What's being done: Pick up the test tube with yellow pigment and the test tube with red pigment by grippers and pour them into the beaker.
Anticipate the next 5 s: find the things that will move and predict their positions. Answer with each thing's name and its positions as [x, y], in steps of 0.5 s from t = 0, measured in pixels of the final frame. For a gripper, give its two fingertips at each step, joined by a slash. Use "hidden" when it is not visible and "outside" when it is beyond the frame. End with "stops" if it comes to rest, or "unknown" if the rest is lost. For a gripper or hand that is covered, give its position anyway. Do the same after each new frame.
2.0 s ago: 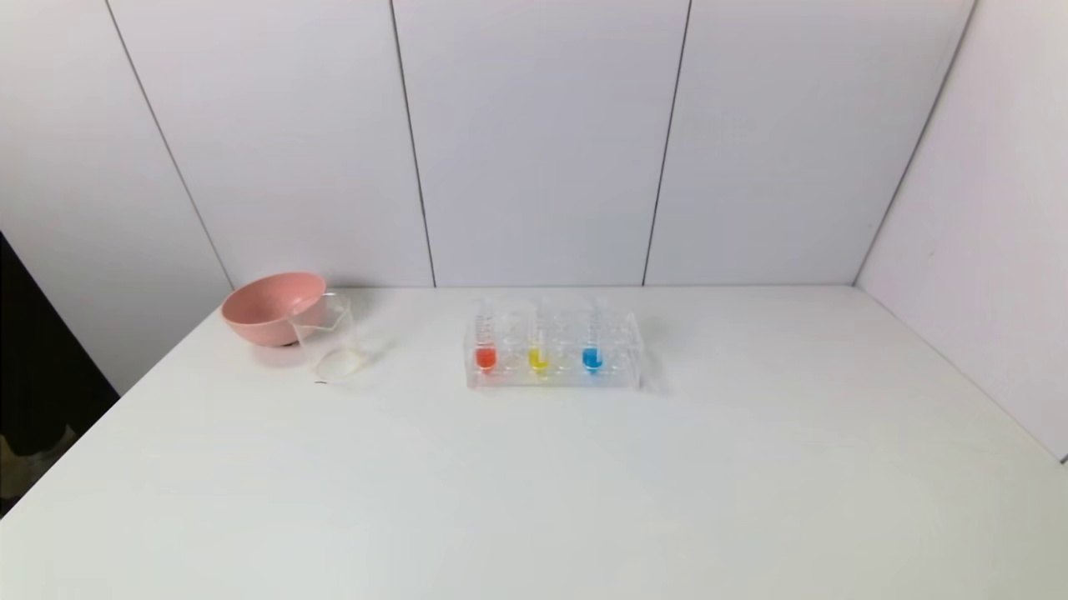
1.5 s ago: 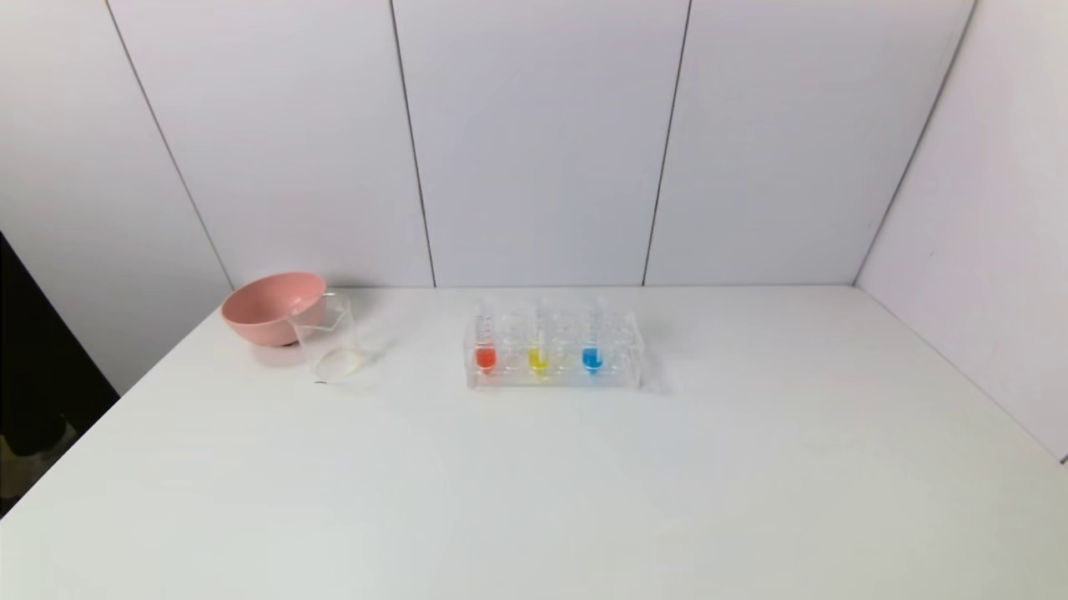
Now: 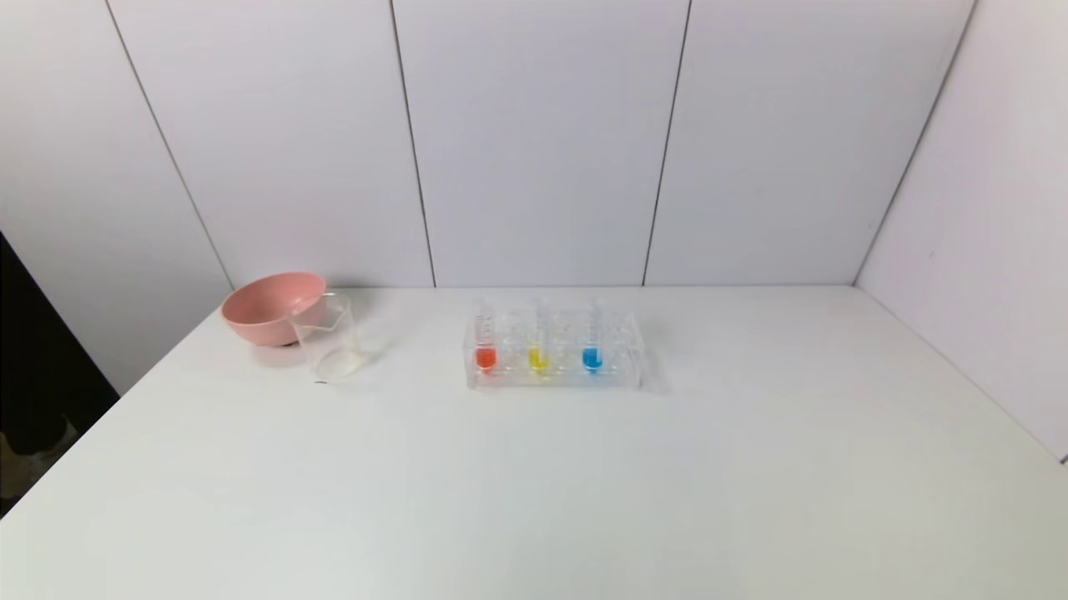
robot's left gripper: outside [77, 247]/[166, 268] [272, 234]/[325, 261] [364, 255]/[391, 301] [409, 291]/[424, 347] [451, 288]/[467, 339] [478, 297]/[495, 336] [485, 294]/[503, 327] [490, 299]/[508, 331] stops

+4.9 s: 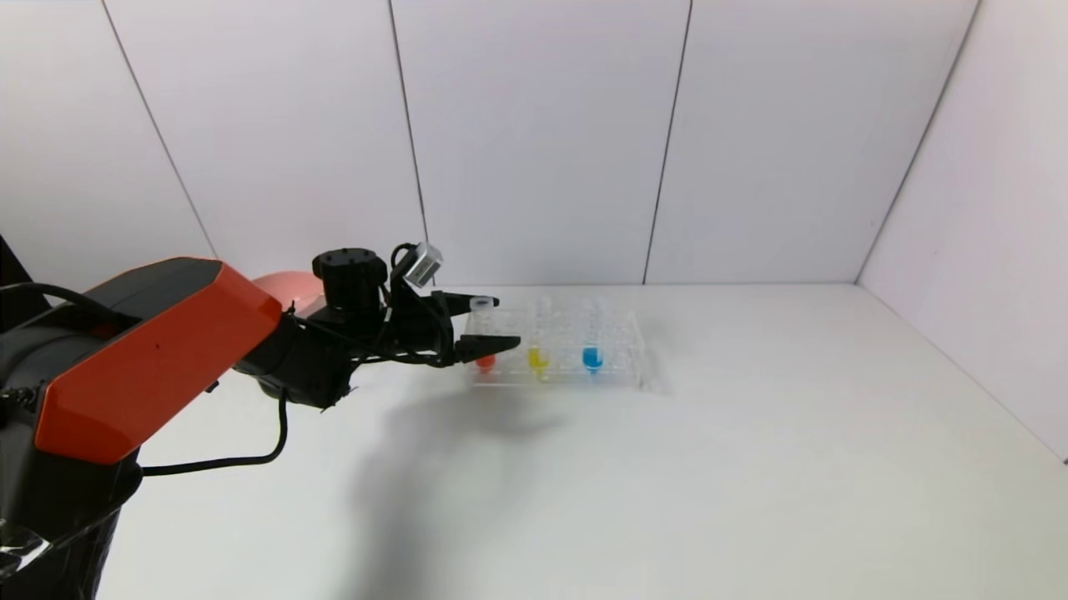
test tube with red pigment: [484, 338] [484, 338] [484, 338] [484, 338] [483, 335] [483, 330] [476, 314] [466, 291] [456, 269] [399, 230] [306, 203]
robot's left gripper: [496, 304]/[513, 337] [497, 304]/[514, 337] [500, 308]/[514, 337] [505, 318]/[509, 327] [505, 317]/[510, 326] [504, 310]/[509, 319] [502, 291]/[507, 300] [502, 273]/[507, 283] [483, 246]/[489, 255] [404, 194]/[415, 199] [322, 174]/[335, 177]

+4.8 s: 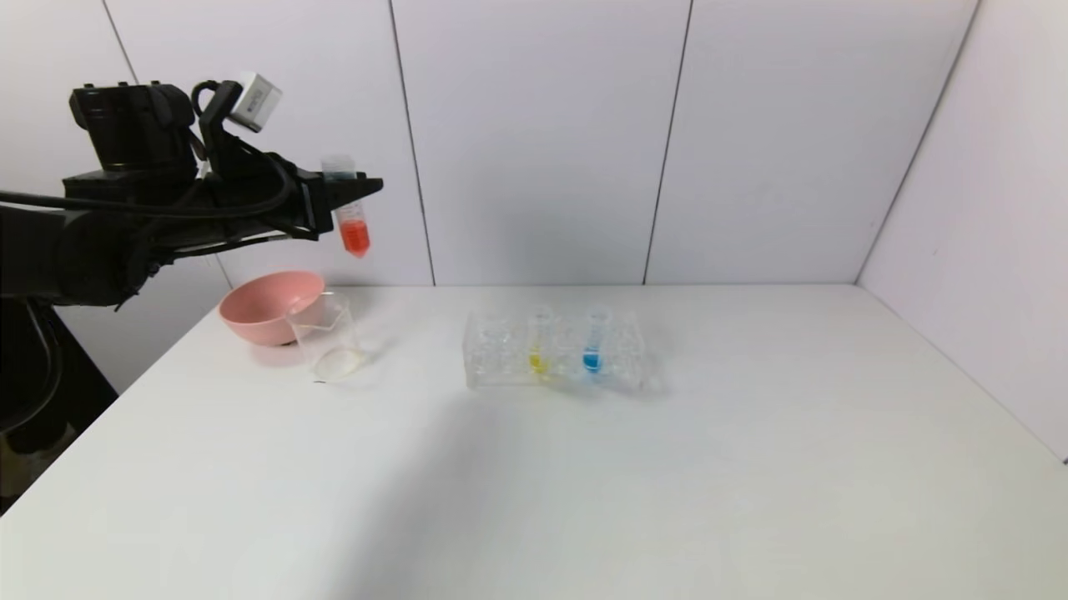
test tube with red pigment: [347, 205] [246, 200] [194, 210] [145, 221] [148, 226] [192, 234] [216, 239] [222, 254] [231, 263] [237, 260] [245, 255]
robot's left gripper: [352, 176]/[365, 180] [247, 173]/[261, 174] [152, 183]/[167, 182] [154, 193]/[169, 193] [168, 206]/[185, 207] [204, 208]/[223, 208] [218, 221]/[237, 221] [225, 232]/[244, 231] [235, 237]/[253, 237] [239, 237]/[255, 237] [258, 232]/[272, 234]

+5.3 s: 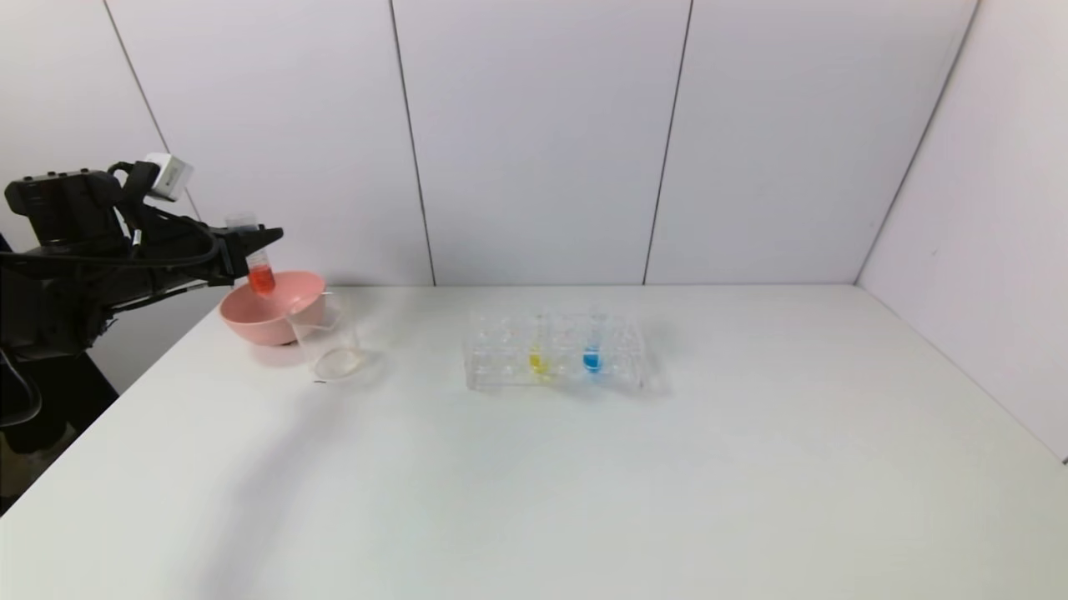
test tube with red pigment: [252, 253] [244, 247] [242, 247] [240, 245] [240, 245] [248, 248] [254, 265] [260, 282] [240, 285] [231, 284] [219, 290]
robot's left gripper: [262, 231]/[276, 233] [258, 226]/[271, 234] [257, 223]/[270, 235] [257, 223]/[270, 235] [257, 223]/[270, 235] [272, 227]/[282, 243] [276, 237]/[286, 253] [284, 266]/[291, 282] [264, 265]/[271, 282] [256, 271]/[262, 288] [247, 278]/[250, 296]

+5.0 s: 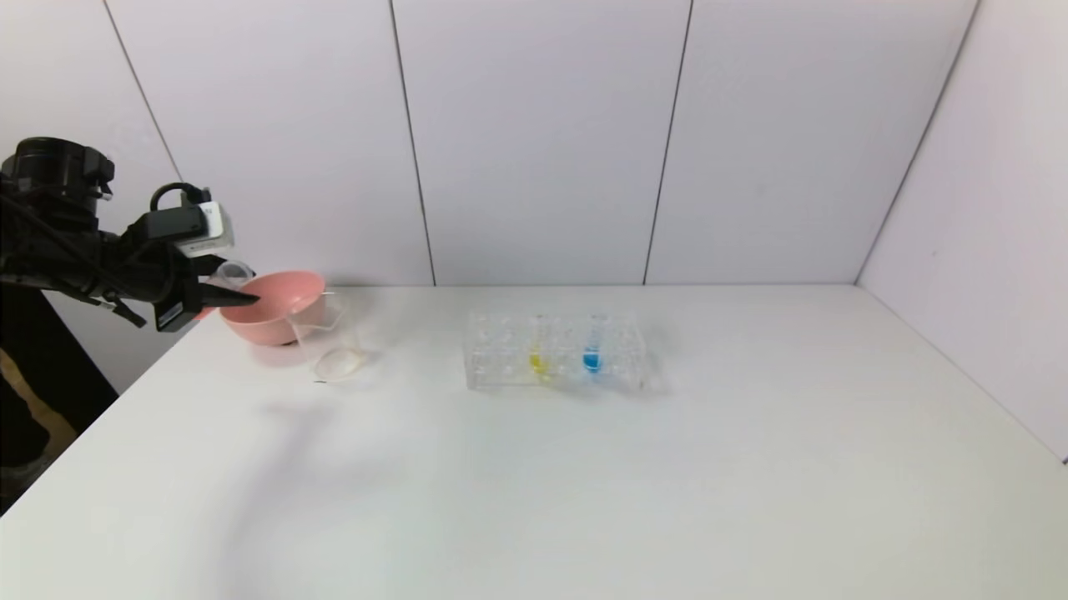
test tube with red pigment: [219, 290] [219, 285] [223, 283] [228, 280] [234, 278] [239, 278] stops
robot's left gripper: [247, 278]/[250, 296] [253, 277]/[255, 294] [259, 276]/[261, 293] [265, 275]/[266, 292] [268, 275]/[270, 293] [271, 278]/[272, 295] [274, 277]/[275, 294] [282, 276]/[283, 293] [276, 278]/[277, 295] stops

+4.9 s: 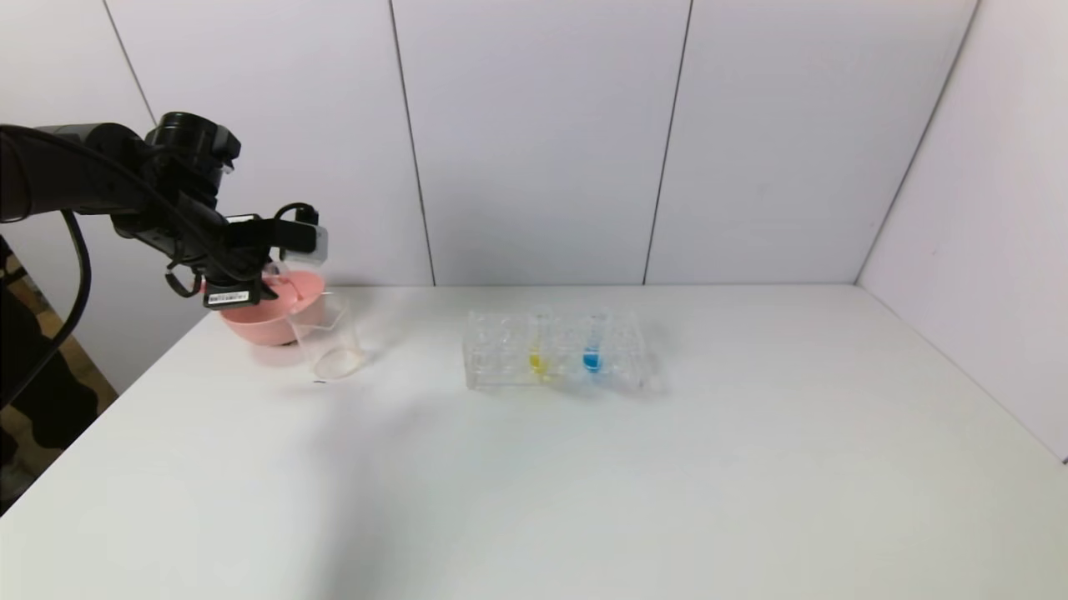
test tube with red pigment: [244, 273] [246, 273] [249, 273] [250, 273] [252, 273] [253, 273] [254, 273] [255, 272] [255, 272] [251, 241] [254, 212]
robot's left gripper: [272, 275]/[271, 292] [272, 275]/[271, 292] [272, 276]/[271, 293] [275, 276]/[273, 294] [277, 275]/[275, 292] [276, 274]/[274, 292] [274, 274]/[272, 291] [276, 274]/[273, 291] [276, 263]/[280, 280] [272, 231]/[289, 240] [261, 155]/[283, 157]

